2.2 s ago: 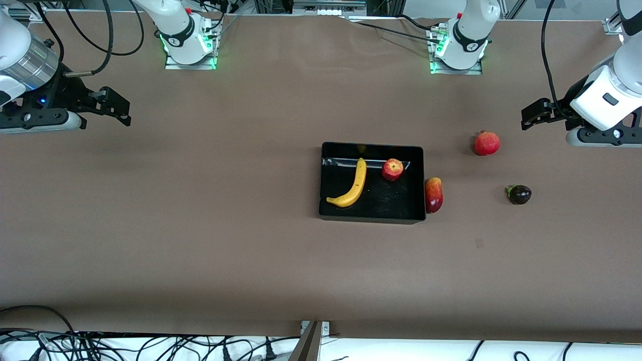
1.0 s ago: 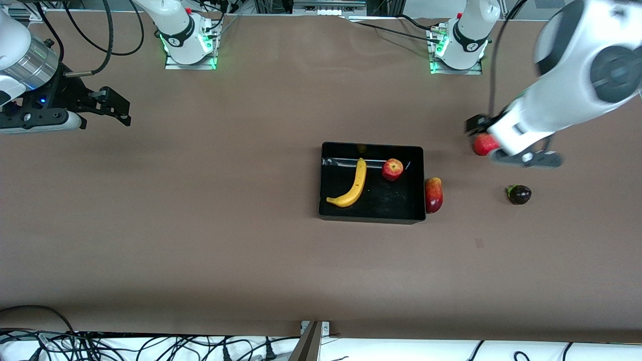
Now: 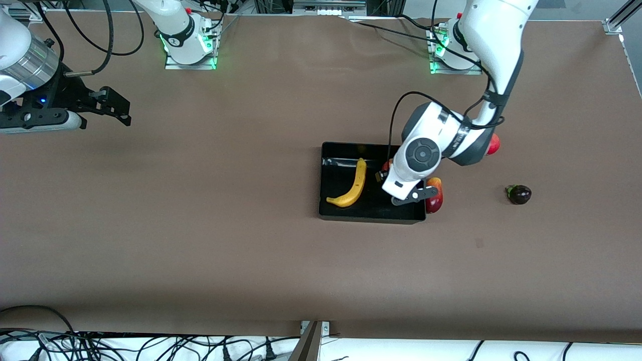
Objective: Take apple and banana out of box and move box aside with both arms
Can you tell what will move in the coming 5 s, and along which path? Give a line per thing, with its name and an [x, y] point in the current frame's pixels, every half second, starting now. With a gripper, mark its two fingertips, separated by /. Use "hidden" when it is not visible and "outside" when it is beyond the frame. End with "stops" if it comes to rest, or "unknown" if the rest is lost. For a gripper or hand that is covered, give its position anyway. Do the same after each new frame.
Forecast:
small red-yellow apple: [392, 169] hidden hidden hidden hidden [453, 163] stops
robot's left gripper: [385, 176]/[411, 169] [379, 169]/[404, 163] [386, 173]/[406, 169] [410, 166]/[433, 163] [454, 164]/[476, 163] [446, 161]/[466, 162] [446, 164]/[473, 164] [403, 162]/[433, 170] [358, 172]/[383, 184] [356, 176]/[376, 186] [363, 181]/[372, 185]

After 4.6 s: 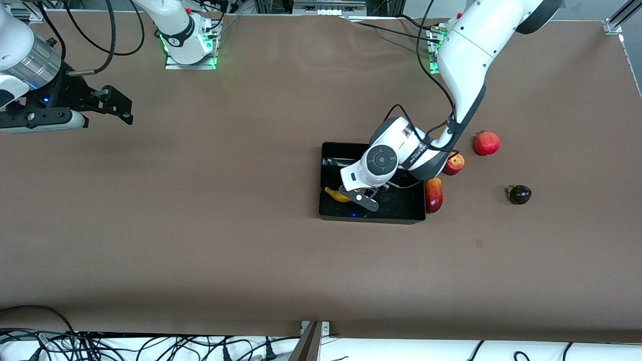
yellow banana: [351, 185] [355, 187] [390, 184] [493, 208] [477, 206] stops
robot's left gripper: [359, 177]/[374, 185] [364, 180]/[373, 184] [401, 168]/[413, 172] [495, 195]/[507, 195] [478, 193]/[490, 193] [485, 202]/[515, 206] [522, 169]/[562, 172] [536, 137]/[576, 137] stops
robot's right gripper: [89, 124]/[130, 121] [89, 124]/[130, 121] [89, 124]/[129, 121] [89, 124]/[129, 121] [89, 124]/[129, 121] [89, 124]/[129, 121] [89, 124]/[129, 121] [89, 124]/[129, 121] [89, 124]/[129, 121] [89, 124]/[129, 121] [141, 136]/[178, 128]

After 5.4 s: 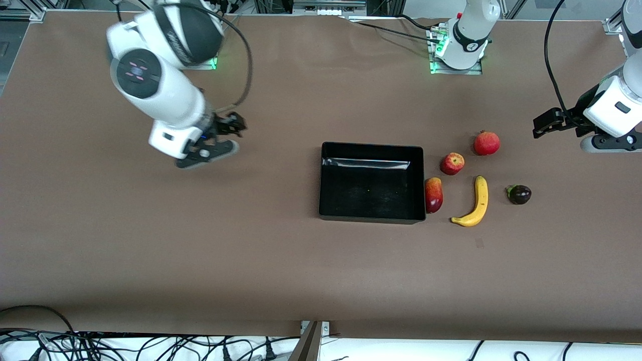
black plastic box: [372, 183] [372, 183] [372, 183] [369, 183] [354, 186] [285, 191] [198, 190] [170, 179] stops
robot's right gripper: [207, 146]/[239, 135] [291, 156]/[320, 151] [311, 169]/[337, 168] [320, 176]/[324, 175] [305, 181]/[306, 181] [232, 196]/[233, 196] [142, 192]/[143, 192] [128, 173]/[129, 173] [128, 172]/[135, 171] [114, 182]/[140, 177] [110, 167]/[142, 162]

